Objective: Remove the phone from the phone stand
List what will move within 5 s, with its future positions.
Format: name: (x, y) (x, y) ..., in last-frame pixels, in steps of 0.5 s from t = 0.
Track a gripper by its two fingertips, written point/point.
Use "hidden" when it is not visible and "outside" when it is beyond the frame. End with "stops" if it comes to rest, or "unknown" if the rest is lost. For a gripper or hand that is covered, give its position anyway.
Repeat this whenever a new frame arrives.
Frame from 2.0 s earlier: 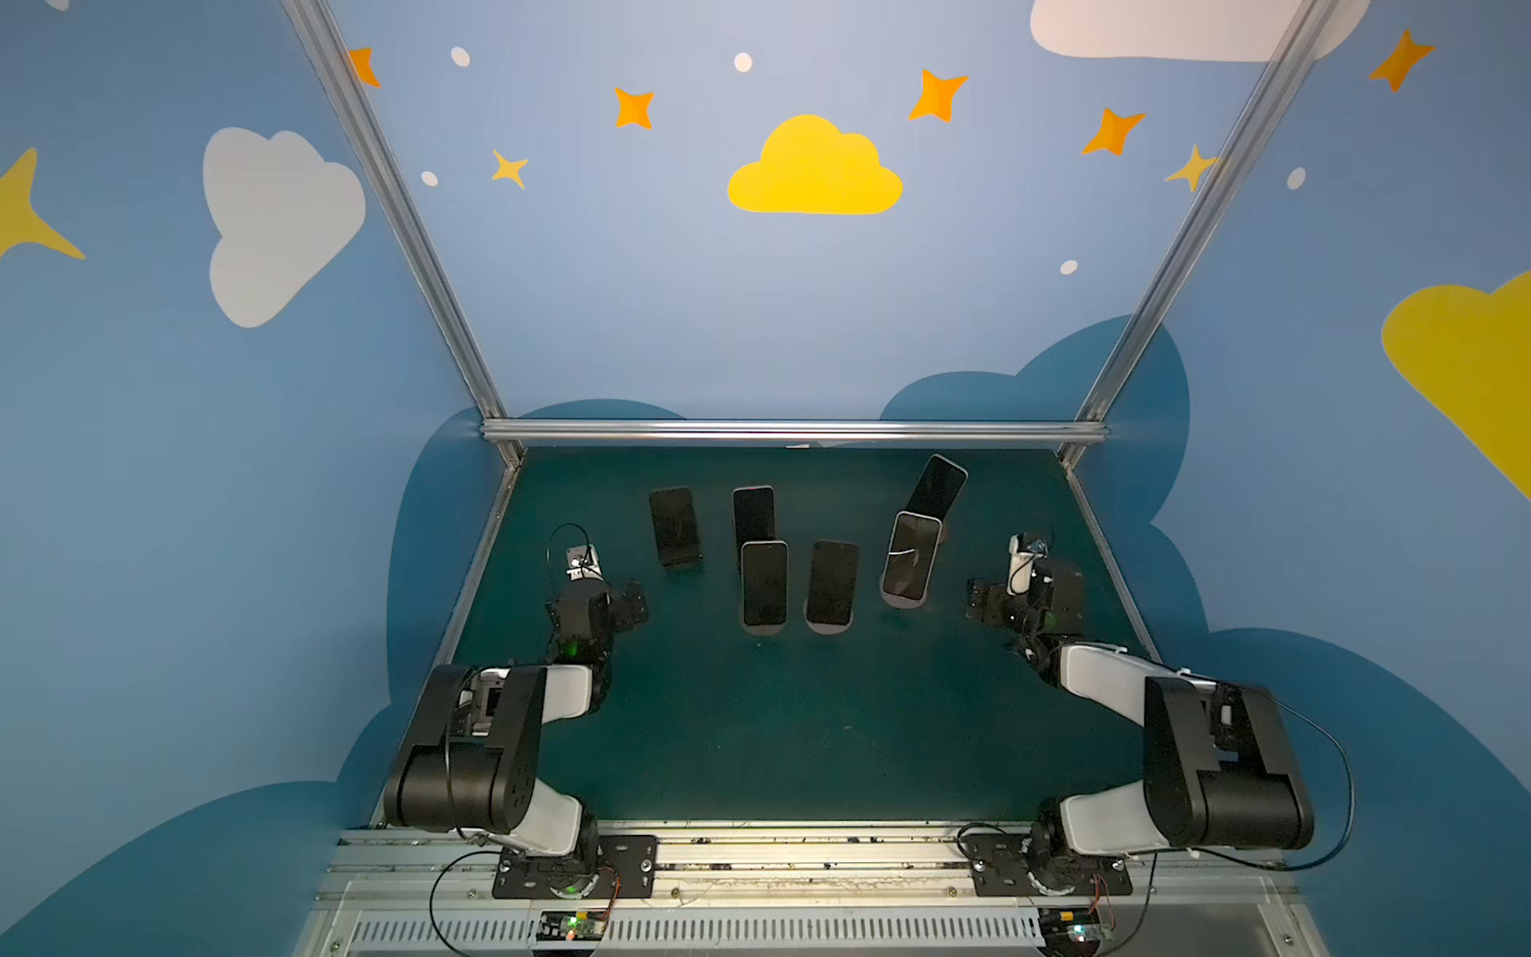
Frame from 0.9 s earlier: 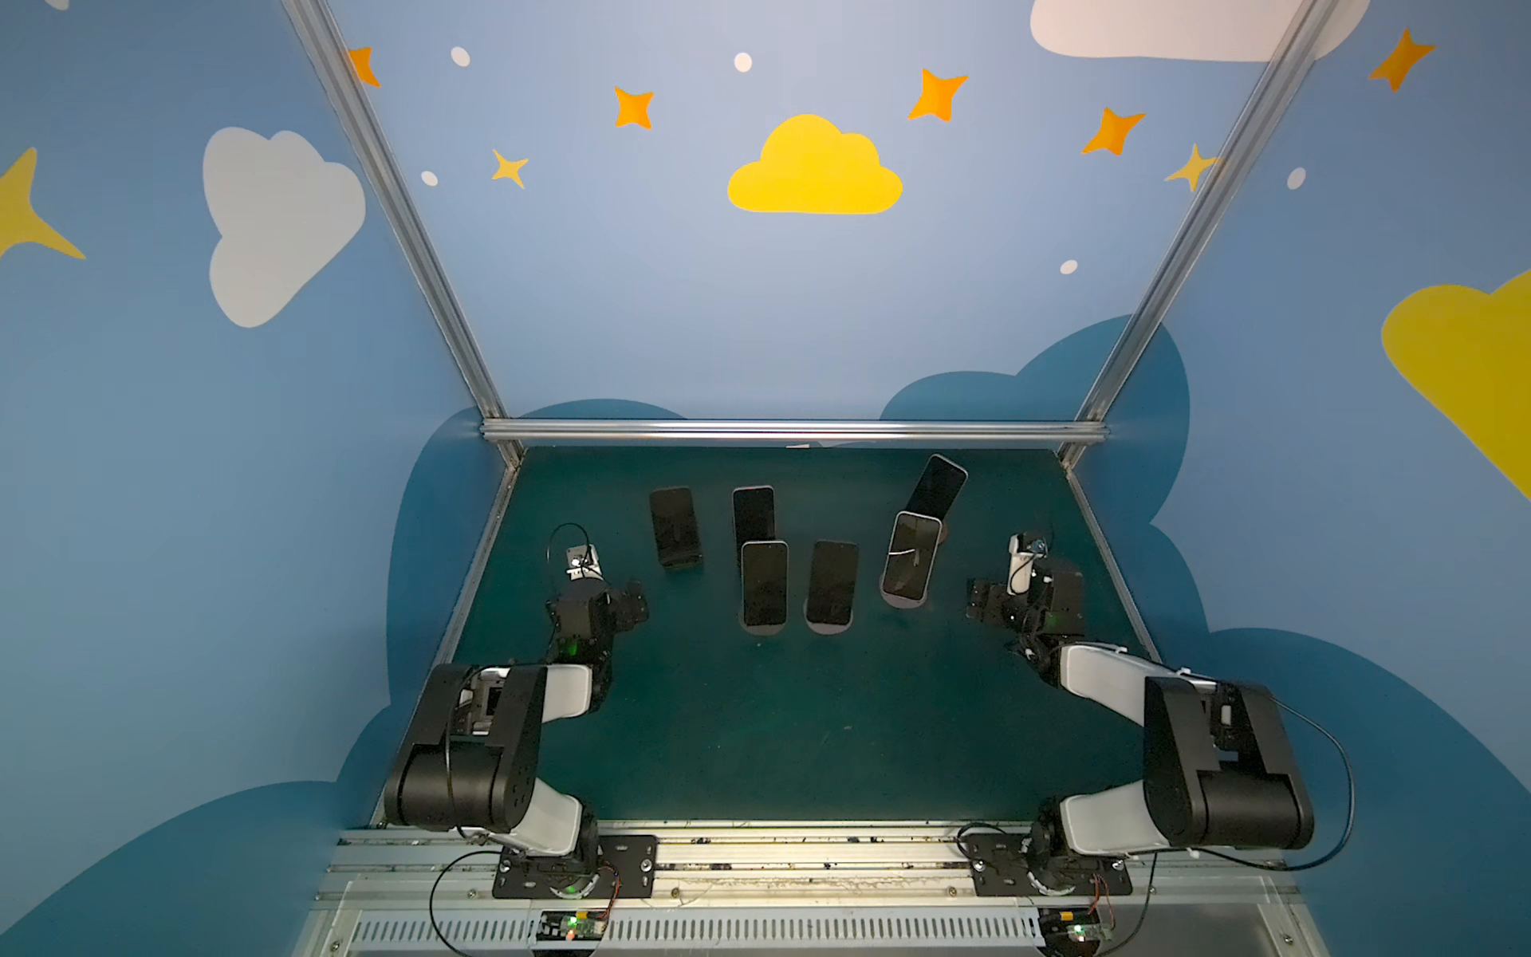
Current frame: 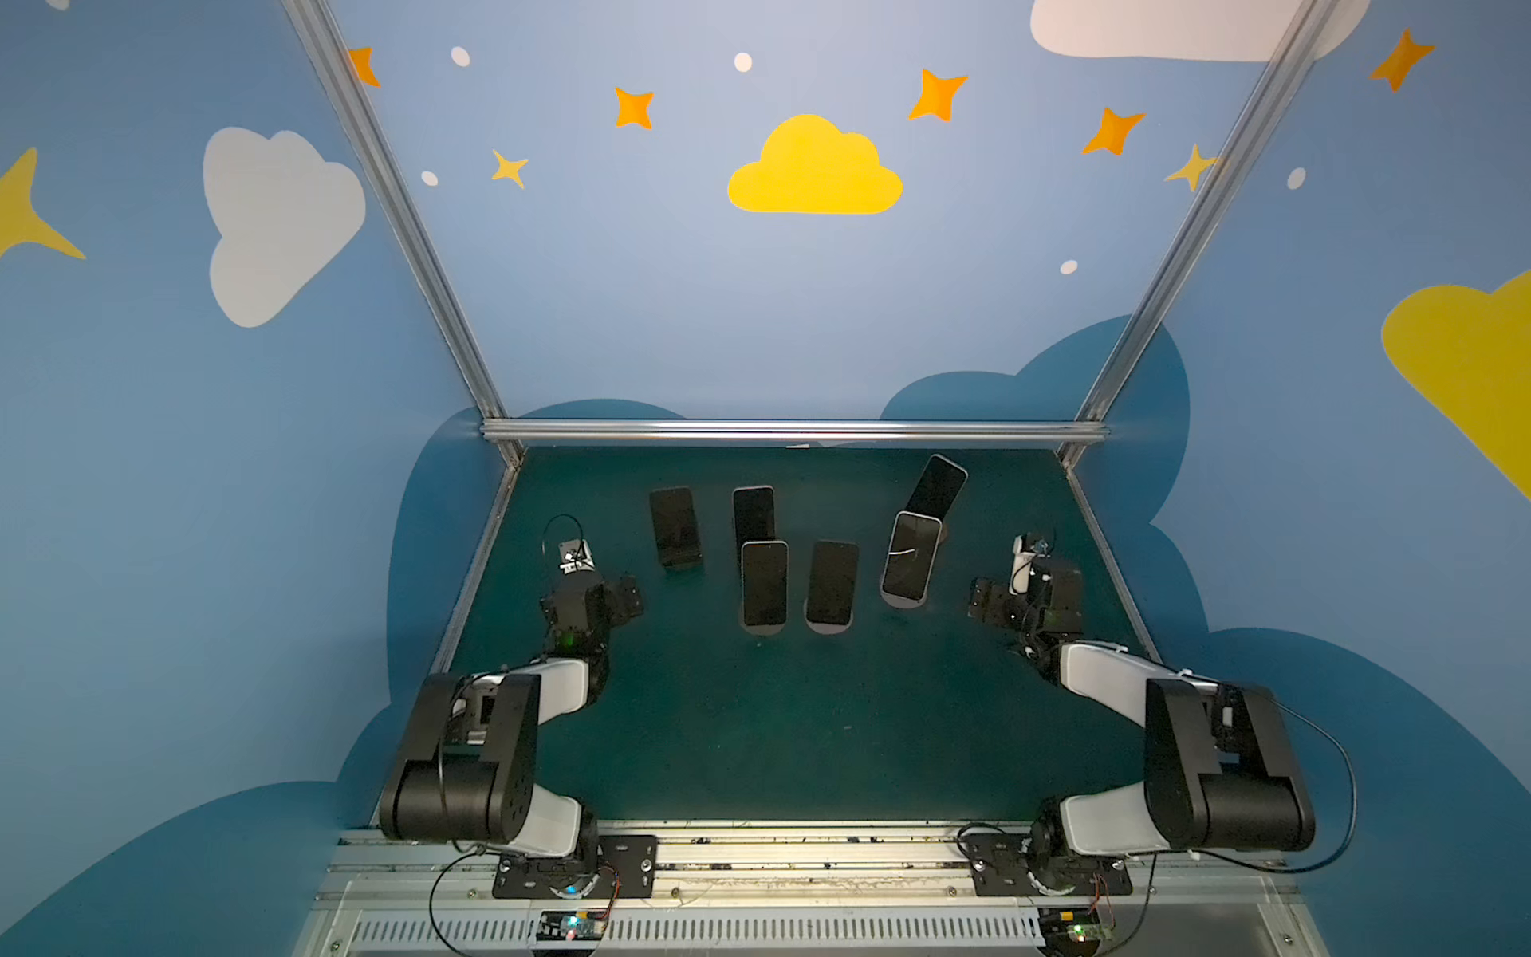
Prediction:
left gripper: (636, 579)/(643, 605) (548, 502)/(584, 543) (595, 498)/(625, 535) (642, 494)/(667, 527) (689, 490)/(708, 519) (689, 490)/(708, 519) (694, 491)/(710, 520) stops
right gripper: (969, 610)/(976, 579) (1010, 557)/(1031, 522) (955, 569)/(972, 534) (901, 580)/(913, 545) (847, 591)/(854, 557) (819, 576)/(828, 542) (803, 570)/(820, 539) (802, 572)/(830, 546) (800, 573)/(840, 557) (799, 576)/(847, 568) (800, 578)/(850, 574)

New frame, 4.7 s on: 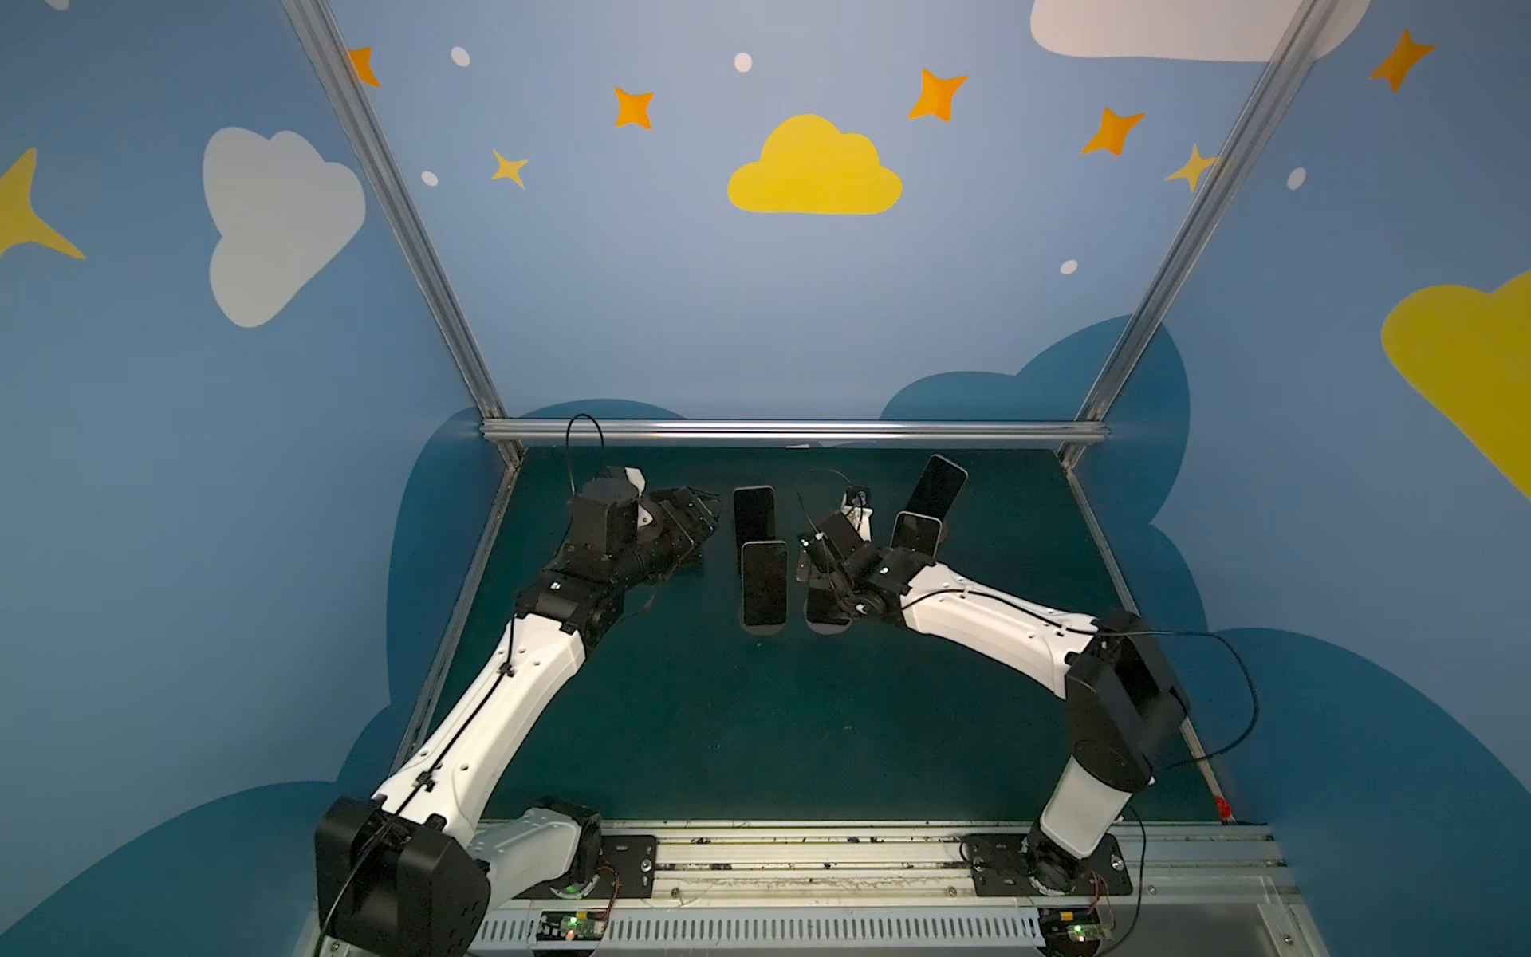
black phone: (832, 581) (832, 581) (832, 581) (832, 581) (833, 582) (836, 583) (840, 584) (848, 587) (864, 593) (872, 630) (876, 668)
left gripper: (703, 493)/(715, 522) (703, 493)/(715, 522) (703, 493)/(715, 522) (703, 493)/(715, 522) (704, 493)/(716, 522) (705, 493)/(717, 522) (708, 494)/(719, 522) (715, 496)/(724, 524) (742, 502)/(754, 526) (758, 516)/(767, 543) (765, 526)/(775, 557)
right gripper: (799, 577)/(849, 572) (800, 579)/(851, 576) (801, 581)/(853, 580) (804, 583)/(855, 584) (808, 584)/(857, 586) (811, 584)/(860, 586) (817, 584)/(864, 586) (826, 587)/(872, 587) (842, 593)/(888, 593) (849, 629)/(896, 629) (852, 665)/(899, 665)

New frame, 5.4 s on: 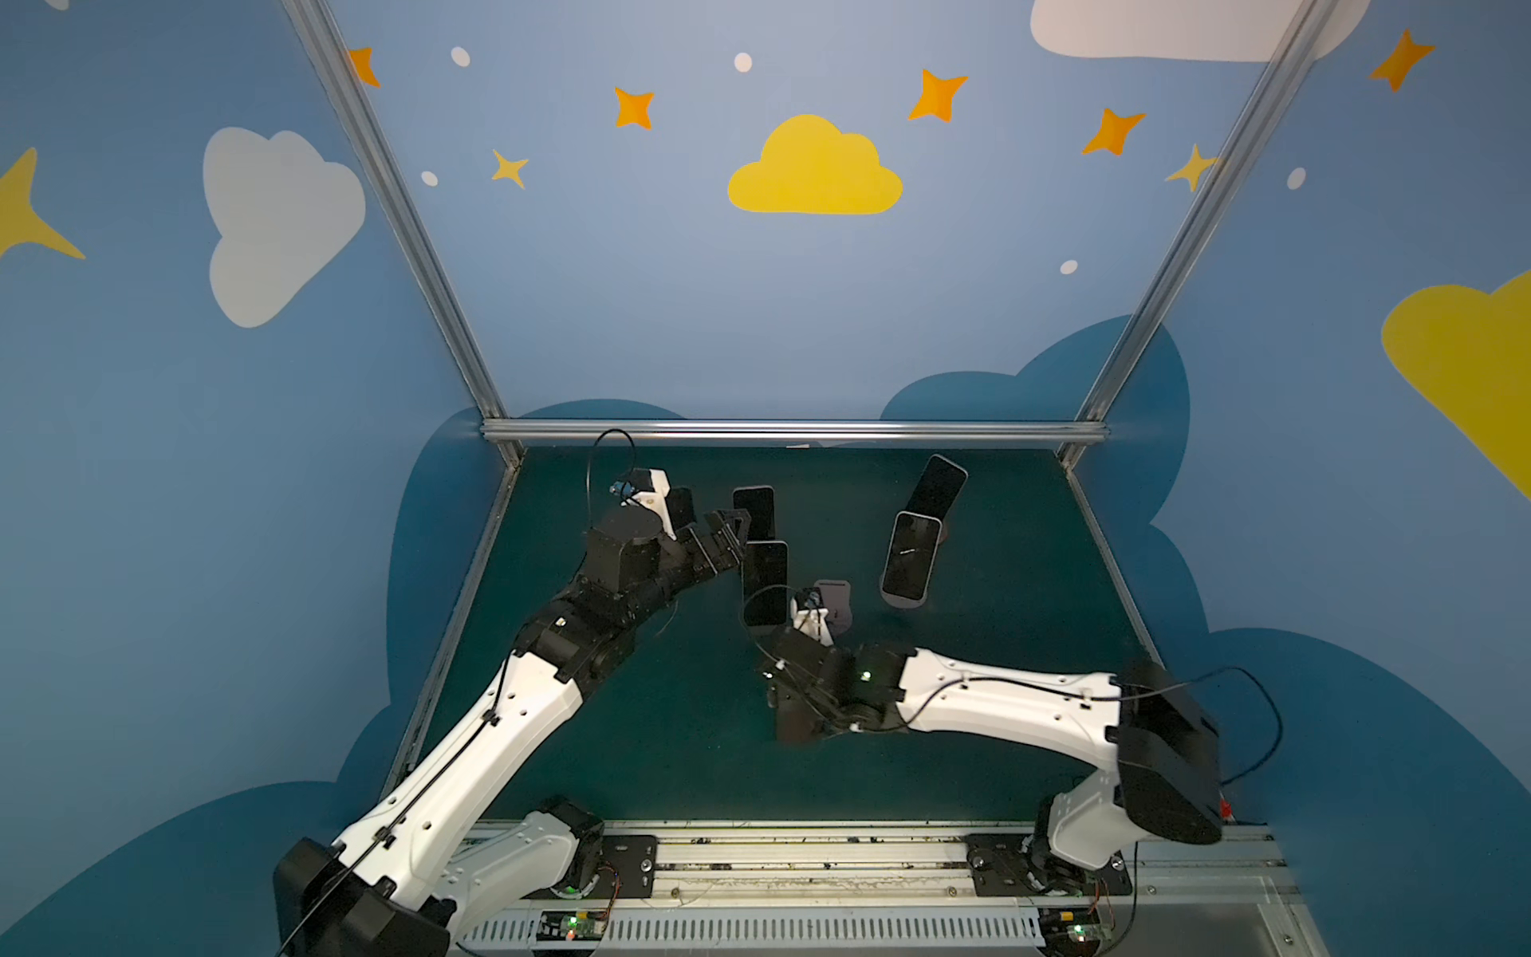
black phone: (799, 691) (759, 717) (746, 729) stops
left gripper: (737, 512)/(749, 548) (703, 500)/(717, 540) (693, 496)/(708, 536) (689, 494)/(706, 533) (687, 493)/(703, 531) (687, 493)/(703, 531) (687, 493)/(703, 531) (687, 493)/(703, 531) (688, 493)/(703, 531) stops
right gripper: (773, 689)/(825, 689) (731, 711)/(785, 711) (717, 720)/(772, 717) (709, 725)/(766, 719) (703, 729)/(761, 720) (701, 727)/(761, 720) (701, 727)/(763, 720) (703, 721)/(769, 720) (701, 714)/(774, 714) (706, 715)/(778, 715) (768, 706)/(815, 691)

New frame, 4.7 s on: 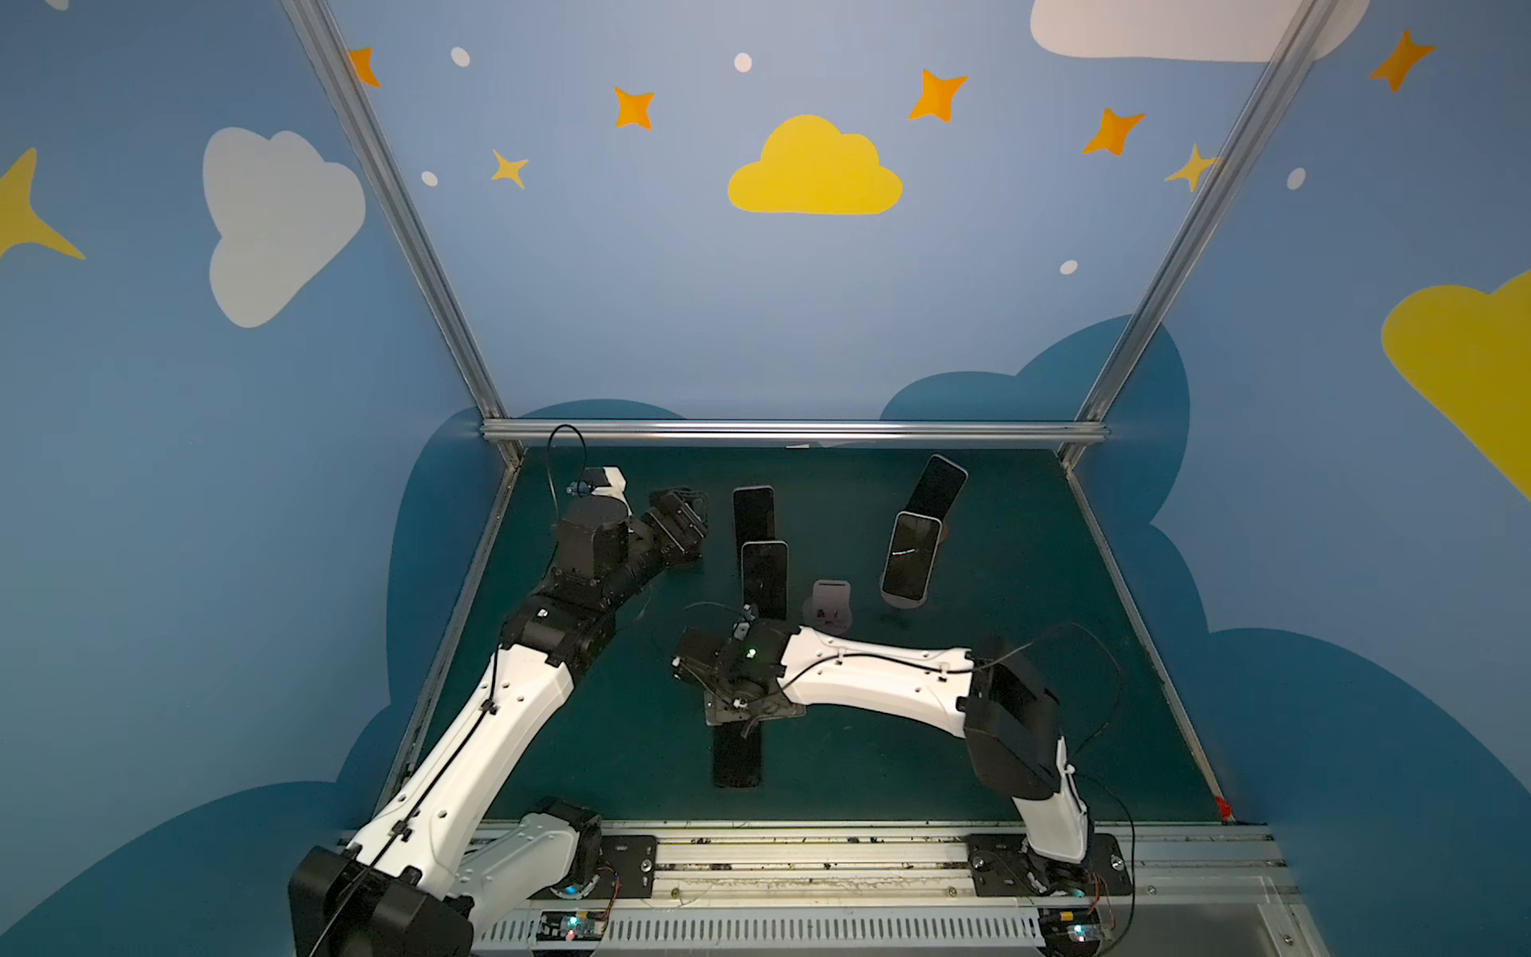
grey-purple phone stand: (828, 608) (828, 608) (828, 608) (828, 608) (828, 608) (828, 608) (828, 608) (828, 604) (829, 576) (830, 528) (825, 514)
left gripper: (689, 493)/(706, 531) (704, 500)/(719, 538) (734, 516)/(746, 551) stops
right gripper: (708, 715)/(780, 715) (807, 700)/(838, 674) (831, 655)/(844, 620) (809, 624)/(838, 601) (800, 610)/(844, 600) (802, 601)/(847, 596) (807, 596)/(847, 592) (810, 589)/(847, 587) (811, 560)/(847, 560) (811, 514)/(847, 514) (808, 500)/(844, 500)

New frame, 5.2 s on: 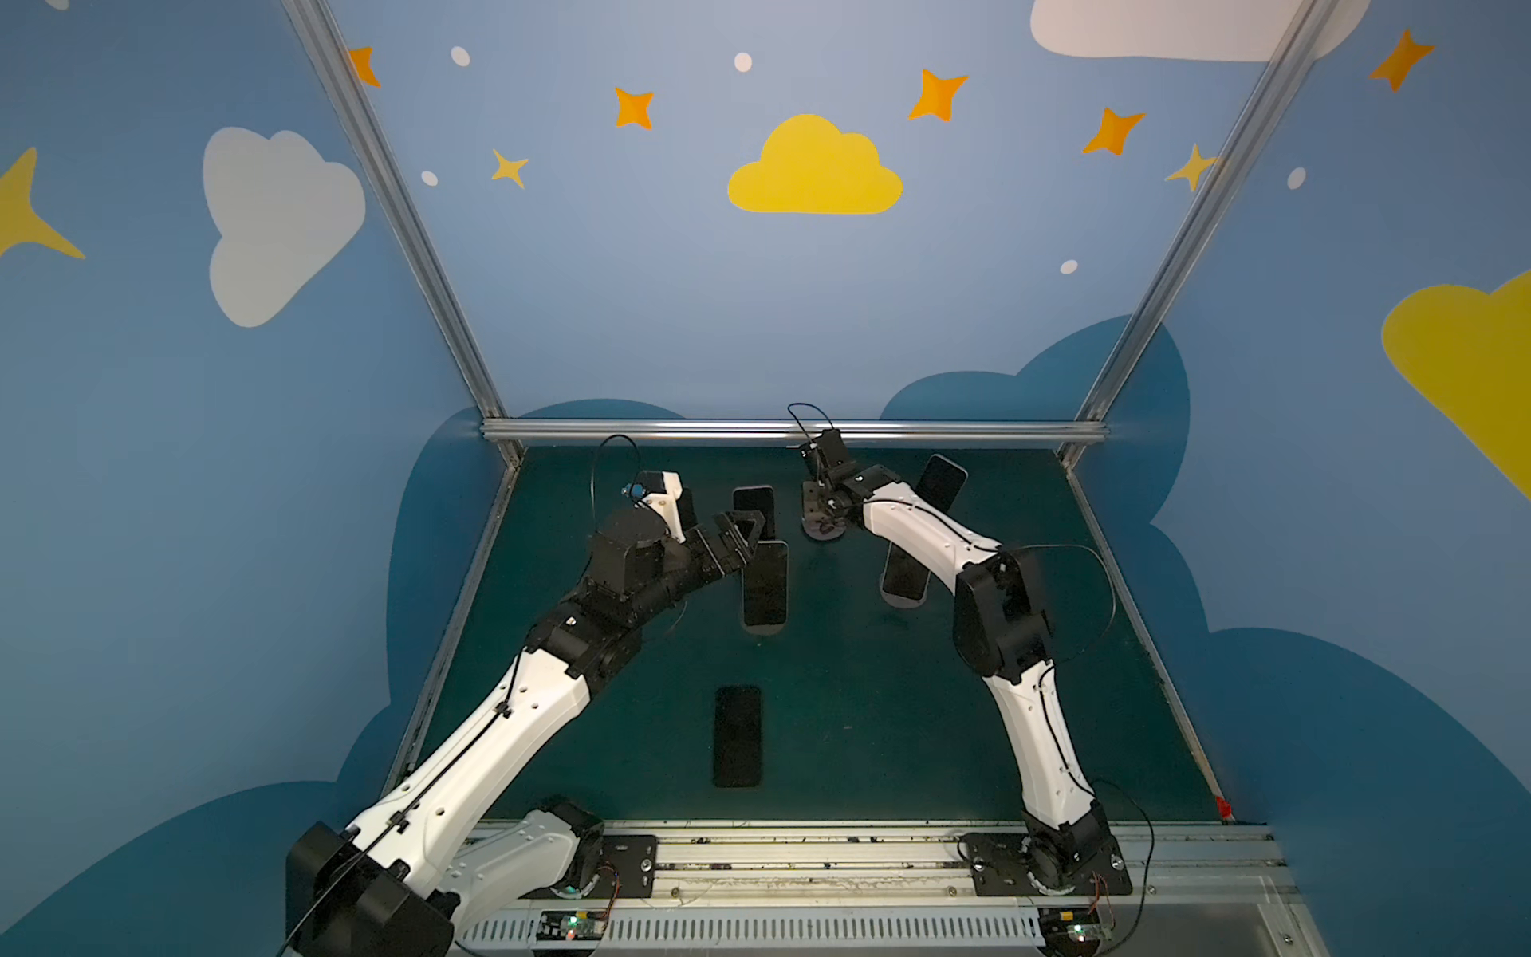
left gripper: (742, 519)/(754, 555) (742, 519)/(754, 555) (742, 519)/(754, 555) (742, 519)/(754, 555) (795, 554)/(794, 589) (827, 576)/(818, 610) stops
right gripper: (806, 498)/(842, 498) (797, 495)/(837, 495) (804, 490)/(847, 490) (817, 484)/(858, 484) (868, 540)/(895, 523) (894, 569)/(921, 549) (881, 551)/(928, 552) (876, 566)/(930, 573) (873, 565)/(931, 574) (869, 543)/(931, 552) (875, 541)/(935, 551)

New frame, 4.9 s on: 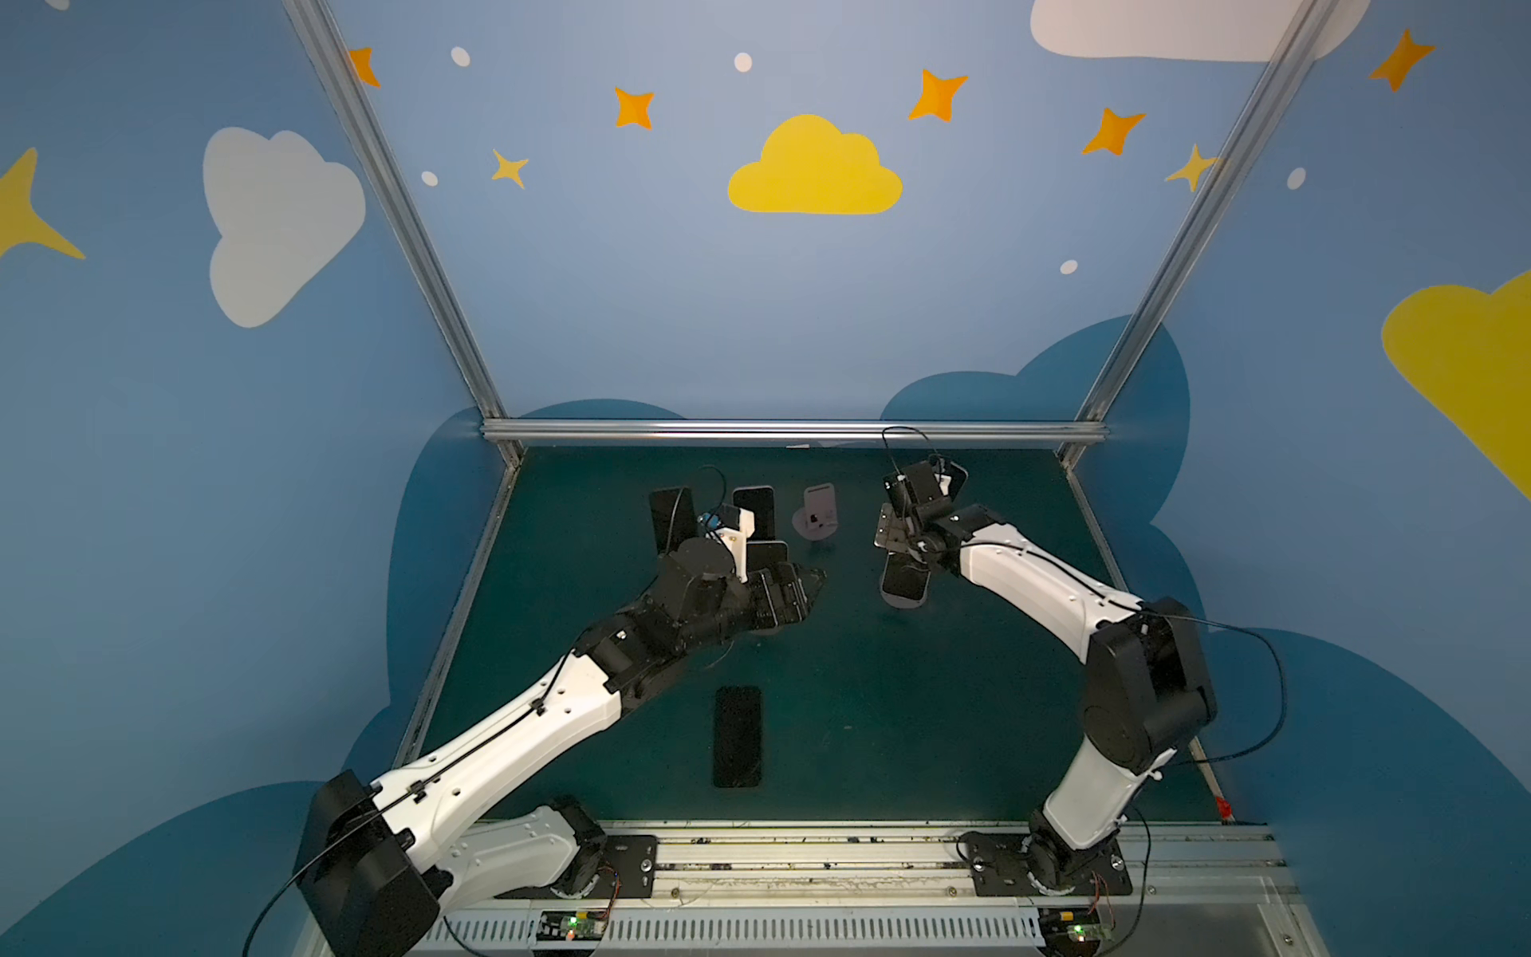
silver-edged phone: (911, 555) (911, 555) (911, 555) (911, 555) (912, 555) (917, 553) (919, 549) (918, 548) (912, 576) (892, 612) (872, 647)
left gripper: (820, 574)/(811, 610) (820, 574)/(811, 610) (820, 574)/(811, 610) (820, 574)/(811, 610) (817, 574)/(810, 610) (813, 571)/(806, 608) (800, 561)/(796, 600) (778, 546)/(780, 584) (741, 537)/(752, 575) (690, 530)/(711, 566) (639, 523)/(669, 557)
right gripper: (876, 541)/(935, 550) (874, 543)/(935, 553) (879, 543)/(935, 553) (883, 544)/(935, 553) (886, 545)/(936, 552) (892, 544)/(941, 551) (895, 539)/(942, 546) (896, 538)/(942, 545) (888, 564)/(936, 571) (869, 600)/(917, 605) (850, 635)/(898, 638)

